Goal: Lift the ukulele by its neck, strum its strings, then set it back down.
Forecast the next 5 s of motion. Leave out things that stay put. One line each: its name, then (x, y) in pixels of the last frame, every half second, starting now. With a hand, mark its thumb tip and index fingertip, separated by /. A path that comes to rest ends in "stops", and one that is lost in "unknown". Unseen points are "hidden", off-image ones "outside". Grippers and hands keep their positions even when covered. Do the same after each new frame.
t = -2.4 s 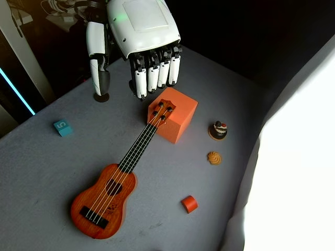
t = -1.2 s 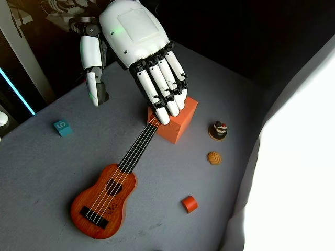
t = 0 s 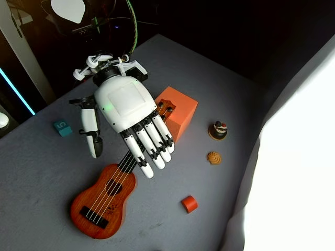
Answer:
small wooden ukulele: (118, 178) (118, 178) (118, 178) (118, 178) (118, 178) (118, 178) (119, 177) (117, 176) (115, 174) (114, 169) (111, 162)
right robot hand: (96, 157)/(150, 177) (106, 160)/(159, 179) (117, 160)/(167, 180) (127, 149)/(172, 178) (127, 150)/(166, 184) (125, 153)/(161, 188) (128, 151)/(162, 187) (131, 148)/(156, 178) (131, 145)/(144, 166) (132, 136)/(137, 154) (132, 122)/(135, 142)
left robot hand: (0, 107)/(8, 120) (0, 106)/(8, 118) (0, 105)/(8, 117) (0, 105)/(11, 119) (0, 107)/(17, 126) (0, 109)/(20, 129) (0, 109)/(21, 129) (0, 110)/(22, 131) (0, 112)/(23, 134) (0, 124)/(30, 148) (0, 124)/(41, 149)

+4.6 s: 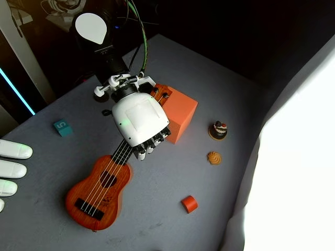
small wooden ukulele: (114, 168) (110, 161) (106, 142) (84, 138) (81, 137) (81, 137) (79, 137) (77, 134) (81, 134) (83, 137) (85, 141)
right robot hand: (132, 133)/(136, 152) (132, 119)/(135, 140) (131, 96)/(133, 120) (115, 94)/(112, 120) (114, 94)/(110, 120) (115, 94)/(111, 120) (115, 94)/(111, 120) (116, 95)/(111, 120) (119, 93)/(114, 119) (114, 95)/(115, 119) (109, 102)/(113, 124)
left robot hand: (0, 127)/(32, 152) (0, 124)/(43, 148) (4, 117)/(63, 143) (20, 128)/(80, 154) (20, 129)/(80, 156) (17, 122)/(75, 147) (12, 115)/(71, 140) (3, 101)/(63, 123) (0, 109)/(31, 133) outside outside

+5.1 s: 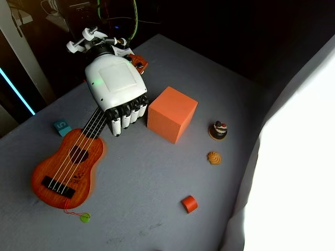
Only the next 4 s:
small wooden ukulele: (85, 142) (87, 149) (89, 155) (91, 162) (94, 169) (96, 175) (99, 181) stops
right robot hand: (108, 104)/(113, 125) (105, 116)/(115, 132) (101, 129)/(117, 139) (98, 142)/(119, 146) (92, 147)/(126, 159) (87, 152)/(132, 172) (81, 157)/(139, 185) (61, 136)/(121, 155) (49, 123)/(110, 137)

